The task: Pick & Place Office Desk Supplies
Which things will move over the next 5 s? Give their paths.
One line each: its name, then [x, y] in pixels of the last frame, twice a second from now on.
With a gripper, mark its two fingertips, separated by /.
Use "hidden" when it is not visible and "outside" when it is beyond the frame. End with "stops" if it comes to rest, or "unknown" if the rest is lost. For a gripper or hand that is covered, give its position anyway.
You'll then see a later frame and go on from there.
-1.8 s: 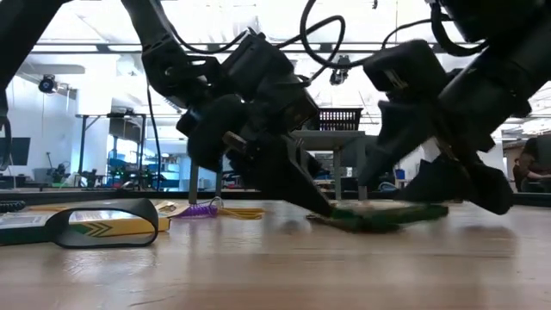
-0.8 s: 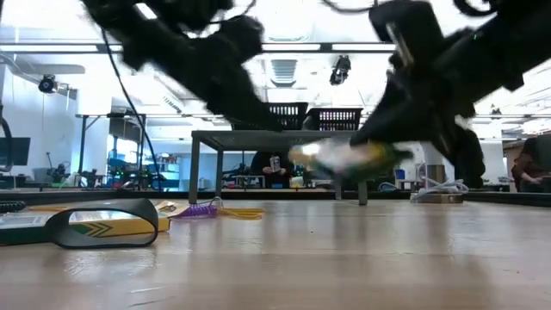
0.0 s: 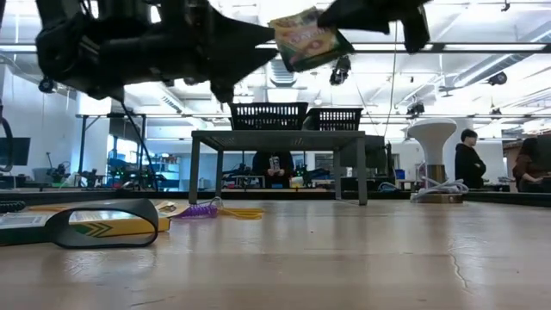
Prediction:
yellow and green Crayola crayon box: [310, 39] [295, 28] [277, 93] [269, 114] [262, 134] [258, 114] [256, 83] [257, 58] [268, 57] [262, 97] hidden
robot's left gripper: [279, 53]/[276, 36] [290, 50]/[289, 36] [272, 105]/[271, 103] [246, 156]/[245, 156] [247, 154]/[246, 154] [247, 154]/[246, 154] [237, 105]/[231, 100] [196, 83]/[187, 74] [188, 91]/[179, 81] stops
robot's right gripper: [321, 23]/[321, 23] [305, 11]/[305, 11] [310, 9]/[313, 13] [303, 54]/[310, 68] [286, 95]/[291, 108] [266, 109]/[269, 114] [287, 122]/[287, 122] [277, 27]/[277, 27] [278, 46]/[278, 46] [263, 98]/[263, 98] [265, 105]/[268, 108]

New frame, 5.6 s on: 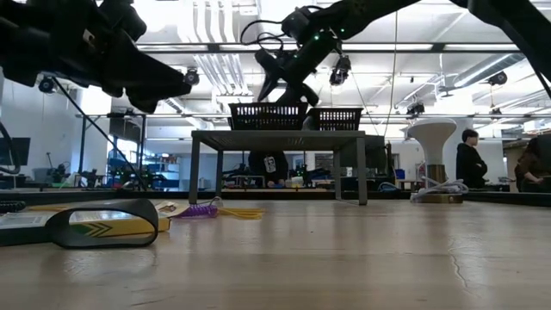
yellow rubber bands: [240, 213] [240, 213] [240, 213] [240, 213] [242, 213] [246, 198] [239, 156] hidden hidden hidden hidden
robot's left gripper: [191, 88]/[183, 78] [192, 84]/[184, 74] [192, 84]/[184, 74] [192, 86]/[184, 75] [191, 89]/[183, 77] [190, 93]/[182, 82] [190, 94]/[182, 83] [189, 96]/[182, 85] [188, 102]/[181, 92] stops
robot's right gripper: [260, 101]/[271, 109] [274, 93]/[286, 96] [262, 25]/[270, 31] [233, 108]/[241, 116] [222, 210]/[230, 207] [250, 215]/[250, 215] [249, 86]/[249, 86] [257, 38]/[257, 38] [278, 60]/[278, 60] [280, 84]/[280, 84] [284, 84]/[290, 85]

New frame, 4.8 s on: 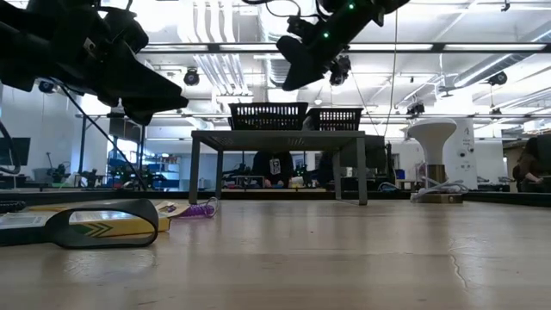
yellow rubber bands: hidden hidden hidden hidden hidden hidden hidden hidden [222, 175] [230, 190] [239, 206]
robot's left gripper: [188, 102]/[181, 92] [190, 96]/[183, 84] [200, 24]/[192, 6] [200, 89]/[202, 81] [115, 155]/[114, 152] [132, 197]/[127, 199] [128, 211]/[126, 212] [163, 156]/[163, 156] [231, 71]/[232, 71] [244, 42]/[244, 42] [278, 17]/[278, 17]
robot's right gripper: [284, 90]/[287, 90] [281, 40]/[287, 44] [311, 17]/[309, 25] [342, 79]/[340, 85] [343, 86]/[341, 90] [338, 81]/[336, 84] [331, 69]/[330, 73] [331, 69]/[330, 73] [331, 69]/[330, 72] [328, 70]/[328, 73] [324, 68]/[324, 72]

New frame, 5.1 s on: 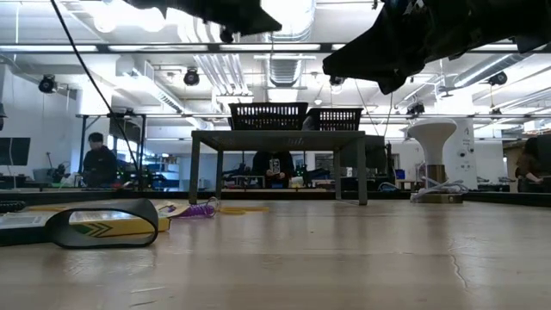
purple coil keychain: [194, 210] [194, 210] [194, 210] [194, 210] [194, 210] [194, 210] [194, 210] [213, 198] [235, 168] [259, 128] [261, 128]
robot's left gripper: [281, 27]/[281, 27] [275, 90]/[275, 90] [260, 86]/[265, 85] [226, 82]/[230, 80] [188, 108]/[189, 105] [188, 169]/[185, 163] [202, 197]/[201, 197] [205, 213]/[204, 214] [261, 149]/[261, 149] [269, 118]/[269, 118] [270, 113]/[271, 114]
robot's right gripper: [324, 68]/[323, 71] [324, 68]/[324, 71] [323, 67]/[323, 70] [323, 67]/[323, 70] [324, 69]/[324, 73] [323, 65]/[323, 69] [320, 63]/[320, 67] [321, 64]/[321, 68] [302, 135]/[304, 139] [276, 112]/[282, 125] [258, 120]/[263, 127]

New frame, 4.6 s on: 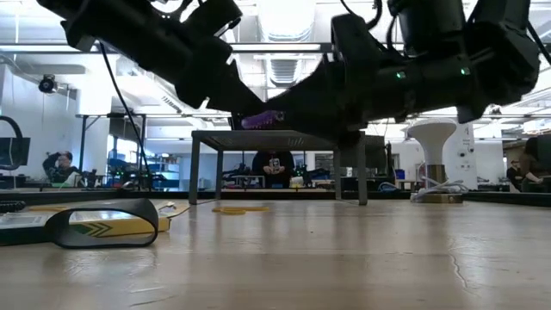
purple coil keychain: [263, 120] [260, 130] [284, 107] [312, 78] [325, 90] hidden hidden hidden hidden hidden hidden
robot's left gripper: [270, 114]/[271, 115] [269, 114]/[270, 115] [265, 105]/[267, 106] [245, 110]/[249, 108] [240, 116]/[244, 113] [240, 115]/[244, 112] [241, 112]/[246, 109] [242, 112]/[246, 108] [243, 110]/[247, 106] stops
robot's right gripper: [268, 108]/[274, 122] [260, 124]/[263, 129] [281, 126]/[282, 128] [311, 64]/[312, 65] [327, 103]/[329, 104] [333, 123]/[339, 123] [323, 79]/[330, 81] [339, 51]/[341, 56] outside outside outside

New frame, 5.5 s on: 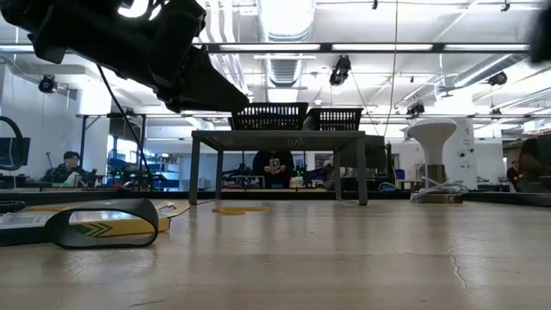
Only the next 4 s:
small black clip: hidden [331, 69] [313, 71] [330, 102] [334, 115] hidden hidden hidden hidden
robot's left gripper: [245, 108]/[249, 104] [245, 107]/[250, 103] [245, 108]/[249, 104] [248, 114]/[254, 115] stops
robot's right gripper: outside [331, 65]/[331, 65] [315, 68]/[315, 68] [323, 101]/[323, 101] [333, 107]/[336, 108] [324, 66]/[328, 72] [465, 43]/[455, 62] outside outside

